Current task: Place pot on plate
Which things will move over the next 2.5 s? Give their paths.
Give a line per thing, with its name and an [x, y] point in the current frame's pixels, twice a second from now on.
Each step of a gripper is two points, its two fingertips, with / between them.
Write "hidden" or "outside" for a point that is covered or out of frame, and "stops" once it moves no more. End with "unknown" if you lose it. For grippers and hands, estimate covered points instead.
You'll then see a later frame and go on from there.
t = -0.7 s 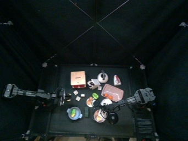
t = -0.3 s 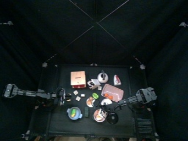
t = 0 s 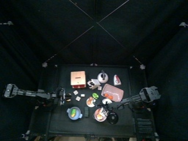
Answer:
pink pot with toy food: [100, 115] [108, 104] [115, 94] [116, 90] stops
white slotted spatula: [103, 112] [112, 102] [121, 93] [122, 90] stops
robot's left gripper: [74, 96]/[73, 99] [74, 96]/[74, 99] [74, 96]/[74, 99] [75, 95]/[75, 99] [77, 95]/[77, 98] [83, 96]/[83, 99]
robot's right gripper: [103, 109]/[103, 109] [110, 102]/[111, 101] [120, 92]/[121, 92] [120, 89]/[121, 89] [120, 89]/[122, 88] [117, 91]/[121, 90]

